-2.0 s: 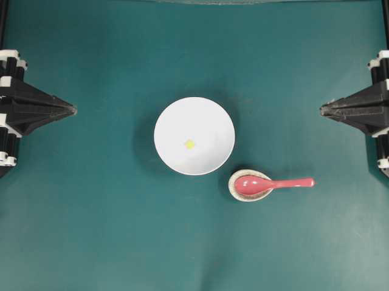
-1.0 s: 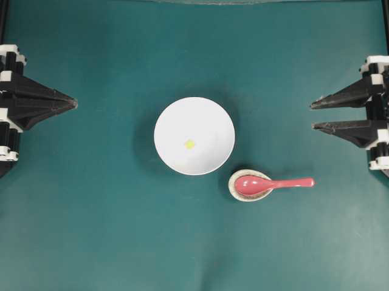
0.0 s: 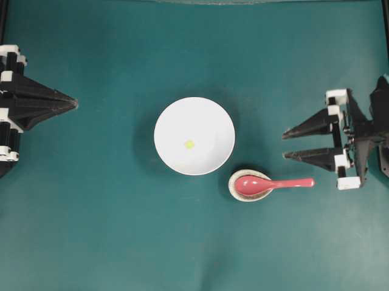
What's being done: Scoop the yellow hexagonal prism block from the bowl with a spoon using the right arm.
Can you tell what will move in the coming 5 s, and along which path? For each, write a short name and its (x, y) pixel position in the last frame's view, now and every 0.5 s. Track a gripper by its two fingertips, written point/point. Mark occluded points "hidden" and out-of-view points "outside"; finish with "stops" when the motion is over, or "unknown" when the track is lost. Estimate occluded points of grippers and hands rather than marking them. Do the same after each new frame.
red ceramic spoon: (272, 184) (272, 184) (272, 184) (272, 184) (272, 184) (272, 184) (264, 177) (255, 165) (244, 151) (231, 138) (221, 135)
robot's right gripper: (291, 162)/(287, 127) (283, 182)/(280, 149) (283, 197)/(279, 166) (286, 197)/(283, 166) (286, 198)/(283, 168) (285, 197)/(282, 169) (280, 195)/(277, 175) (277, 184)/(275, 162) (257, 160)/(258, 138) (240, 143)/(243, 123) (229, 142)/(233, 123)

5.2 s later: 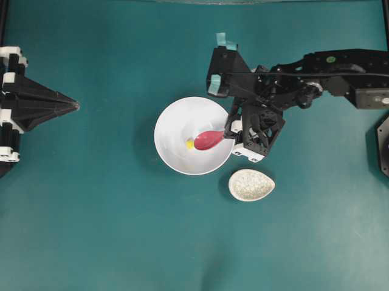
red ceramic spoon: (219, 136) (221, 136) (219, 136) (209, 137) (202, 134) (193, 129) (193, 126) (196, 124) (201, 117) (207, 111) (212, 111)
yellow hexagonal prism block: (190, 144) (190, 144) (188, 144) (181, 142) (173, 137) (167, 131) (170, 128) (176, 125) (179, 118) (185, 111) (190, 110)
robot's right gripper: (229, 144)/(233, 124) (233, 139)/(237, 120) (228, 142)/(232, 123) (216, 141)/(221, 122) (208, 138)/(212, 120) (197, 133)/(202, 115) (196, 132)/(201, 114) (204, 130)/(209, 111) (210, 123)/(216, 103) (221, 118)/(226, 97) (226, 118)/(231, 97)

